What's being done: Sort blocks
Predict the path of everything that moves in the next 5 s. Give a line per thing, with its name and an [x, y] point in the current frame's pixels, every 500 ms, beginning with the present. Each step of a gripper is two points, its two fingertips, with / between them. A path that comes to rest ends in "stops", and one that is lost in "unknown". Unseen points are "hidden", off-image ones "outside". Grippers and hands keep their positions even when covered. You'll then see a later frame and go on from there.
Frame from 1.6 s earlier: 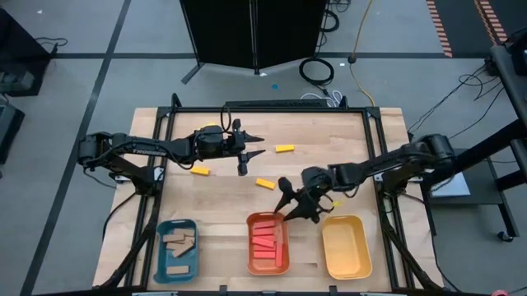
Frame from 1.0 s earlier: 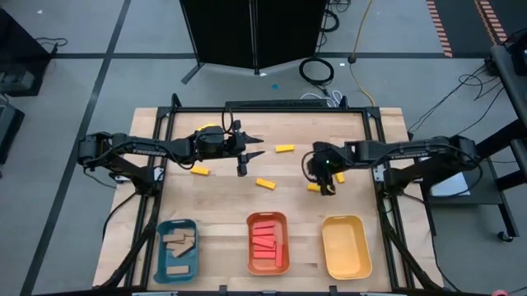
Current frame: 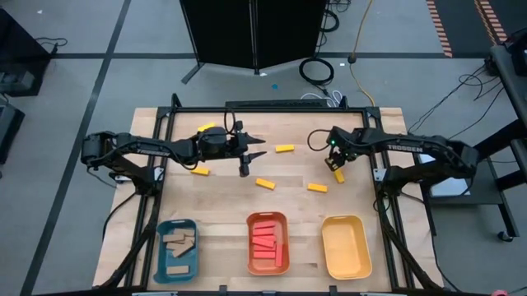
yellow block: [338, 173] [338, 173] [339, 174] [343, 174] hidden [317, 217] [339, 245] hidden hidden hidden hidden
robot's right gripper: [336, 158]/[345, 153] [335, 164]/[343, 160] [332, 171]/[340, 166] [336, 175]/[343, 171] [324, 170]/[326, 168] [312, 223]/[310, 219] [340, 253]/[335, 249] [344, 244]/[338, 240] [344, 240]/[338, 238] [341, 239]/[335, 237] [338, 243]/[333, 240]

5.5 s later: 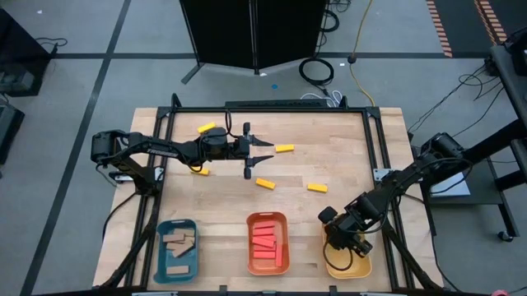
plain wooden block: [183, 248] [183, 248] [183, 248] [183, 248] [183, 248] [183, 248] hidden [182, 260] stops
robot's left gripper: [274, 145]/[274, 155] [274, 145]/[274, 155] [274, 145]/[274, 155] [267, 144]/[268, 154] [216, 113]/[221, 120] [203, 123]/[208, 129] [200, 124]/[203, 131] [202, 126]/[205, 132] [200, 125]/[203, 131] [221, 115]/[225, 120] [233, 138]/[233, 144]
robot's right gripper: [340, 247]/[334, 241] [341, 249]/[334, 239] [331, 227]/[325, 216] [295, 176]/[294, 164] [283, 169]/[283, 159] [282, 173]/[282, 163] [282, 173]/[282, 163] [282, 178]/[282, 168] [284, 184]/[283, 174] stops

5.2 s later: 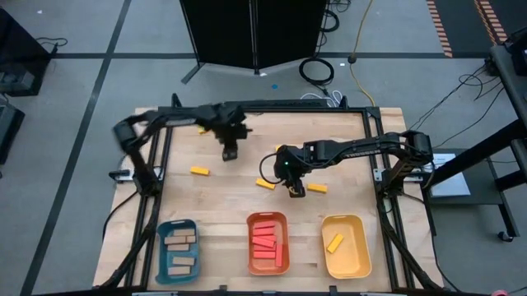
yellow block: [199, 170] [199, 170] [199, 170] [198, 173] [206, 170] [221, 166] [236, 163] [244, 163] [248, 161] [284, 170] [326, 194]
robot's left gripper: [236, 145]/[236, 151] [217, 159]/[218, 166] [204, 165]/[204, 173] [203, 169]/[203, 176] [212, 167]/[212, 171] [242, 154]/[242, 159] [237, 158]/[236, 163] [245, 159]/[245, 164] [249, 158]/[249, 164] [246, 153]/[246, 165] [239, 143]/[243, 154]
robot's right gripper: [283, 184]/[281, 174] [281, 184]/[279, 174] [281, 185]/[279, 175] [282, 187]/[281, 177] [285, 187]/[284, 177] [268, 182]/[267, 171] [246, 172]/[246, 161] [243, 172]/[244, 161] [245, 168]/[246, 163] [263, 165]/[264, 160] [337, 204]/[337, 201]

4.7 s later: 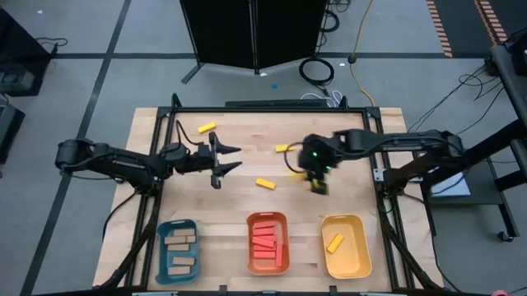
yellow block: [301, 174] [348, 211] [351, 206] [352, 204] [352, 201] [352, 201] [346, 204] [336, 208] [326, 212] [334, 230] [344, 241]
robot's right gripper: [298, 179]/[298, 172] [346, 212]/[346, 212] [350, 201]/[352, 196] [351, 197]/[357, 194] [350, 196]/[362, 197] [349, 197]/[360, 198] [346, 201]/[355, 202] [334, 197]/[339, 197] [316, 206]/[320, 206] [328, 229]/[332, 230] [344, 241]/[349, 242]

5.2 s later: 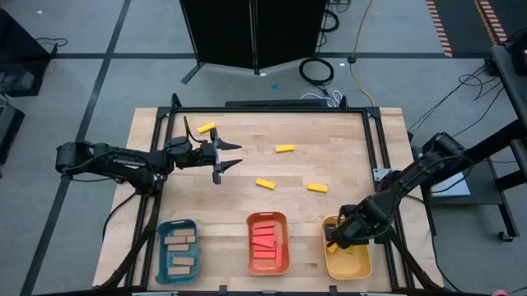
robot's right gripper: [346, 244]/[352, 244] [343, 244]/[354, 244] [336, 245]/[349, 246] [321, 200]/[331, 196] [291, 168]/[296, 157] [280, 151]/[282, 141] [280, 153]/[281, 143] [281, 154]/[282, 147] [280, 150]/[280, 145] [285, 166]/[285, 162] [308, 203]/[309, 198]

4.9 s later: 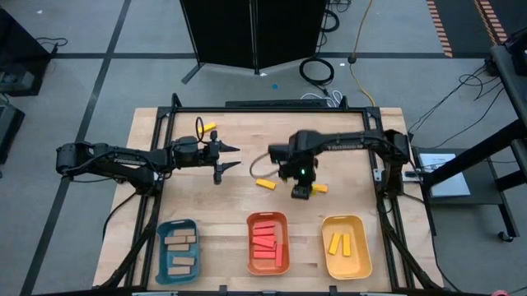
yellow block: hidden [329, 224] [348, 247] hidden hidden hidden [354, 255] stops
robot's right gripper: [305, 196]/[306, 191] [324, 229]/[326, 223] [342, 243]/[345, 237] [345, 245]/[348, 239] [348, 242]/[352, 236] [344, 239]/[351, 228] [324, 199]/[327, 189] [322, 184]/[326, 175] [314, 190]/[316, 181] [317, 191]/[318, 182] [317, 191]/[318, 188]

